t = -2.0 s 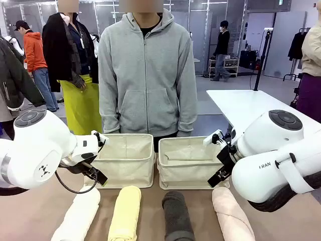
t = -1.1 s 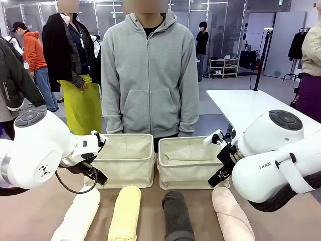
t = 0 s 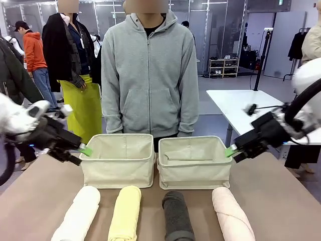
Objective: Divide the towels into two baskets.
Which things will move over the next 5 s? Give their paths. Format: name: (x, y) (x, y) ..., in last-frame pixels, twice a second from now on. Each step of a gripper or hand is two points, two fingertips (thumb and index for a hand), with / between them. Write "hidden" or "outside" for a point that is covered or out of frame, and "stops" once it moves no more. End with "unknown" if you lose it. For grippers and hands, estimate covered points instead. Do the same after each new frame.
human hand on the right: outside outside outside (179, 135)/(185, 144) (183, 126)/(190, 139) (181, 128)/(189, 142) (180, 127)/(187, 141) (178, 128)/(185, 141) (177, 128)/(185, 141) (178, 129)/(186, 143) (179, 130)/(186, 144)
robot's left gripper: (91, 155)/(82, 162) (19, 146)/(21, 166) outside outside stops
robot's right gripper: (235, 161)/(225, 154) (293, 162)/(297, 141) outside outside outside outside (289, 151)/(278, 136) (264, 173)/(243, 168) (250, 192)/(228, 190) (245, 204)/(222, 205) (238, 213)/(219, 214)

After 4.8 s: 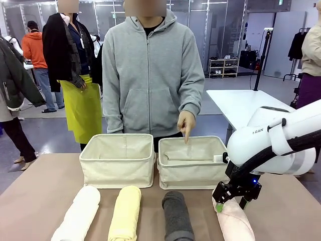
rolled pale pink towel: (233, 217) (233, 218) (228, 216) (235, 197) (250, 188) (239, 174) (222, 156) (206, 139) (197, 145) (192, 159) (190, 167)
robot's right gripper: (241, 209)/(219, 210) (234, 219)/(222, 220) (225, 215)/(220, 215) (226, 189)/(219, 193) (235, 185)/(237, 194) (236, 187)/(239, 195) (219, 158)/(223, 166) (197, 139)/(200, 144) (189, 144)/(192, 148) (185, 146)/(192, 157) (185, 145)/(193, 155)

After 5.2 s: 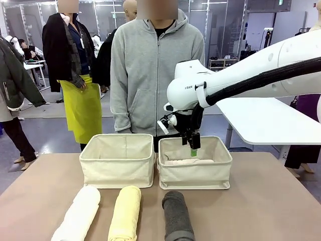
human hand on the right: outside outside outside outside outside outside outside (187, 138)/(191, 147) (186, 123)/(193, 136) (185, 130)/(192, 144) (183, 132)/(191, 146)
robot's right gripper: (185, 144)/(193, 154) (185, 145)/(193, 155) (185, 144)/(193, 155) (194, 140)/(201, 149) (236, 158)/(241, 159) (297, 184)/(306, 175) outside stops

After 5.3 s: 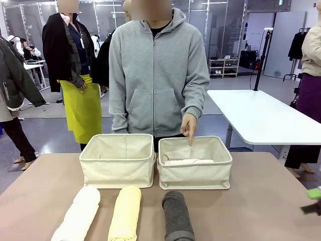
rolled dark gray towel: (178, 218) (178, 218) (178, 218) (178, 218) (178, 218) (179, 219) (179, 218) (196, 206) (218, 191) (223, 191) (212, 167)
robot's right gripper: (305, 212)/(312, 197) (248, 194)/(241, 176) (210, 195)/(193, 183) (194, 215)/(171, 206) (189, 216)/(165, 209) (182, 222)/(162, 218) (175, 222)/(167, 221) (184, 210)/(175, 211) (209, 192)/(205, 200) (214, 195)/(214, 203) (204, 172)/(207, 180)

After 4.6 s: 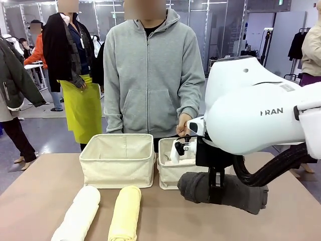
rolled dark gray towel: (223, 191) (209, 161) (194, 144) (192, 144) (194, 146) (192, 150) (191, 153) (191, 153) (191, 153) (188, 155) (187, 157)
robot's right gripper: (213, 194)/(213, 203) (201, 164)/(204, 172) (187, 146)/(190, 152) (186, 146)/(188, 151) (190, 150)/(192, 154) (189, 146)/(192, 154) (190, 143)/(195, 154) (190, 143)/(194, 154) (190, 143)/(194, 154) (190, 137)/(194, 148) (215, 135)/(216, 144)

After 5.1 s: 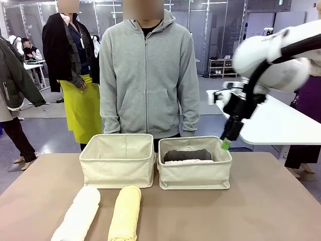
human hand on the left: outside outside outside outside (129, 137)/(125, 145) (129, 127)/(124, 138) (127, 128)/(121, 140) (123, 128)/(117, 141) (118, 127)/(114, 140) stops
robot's left gripper: outside outside outside outside outside outside (1, 155)/outside (45, 170)/(29, 180) (62, 185)/(41, 191) (79, 189)/(56, 196) (88, 201)/(64, 207)
robot's right gripper: (223, 141)/(224, 148) (264, 164)/(271, 156) outside outside stops

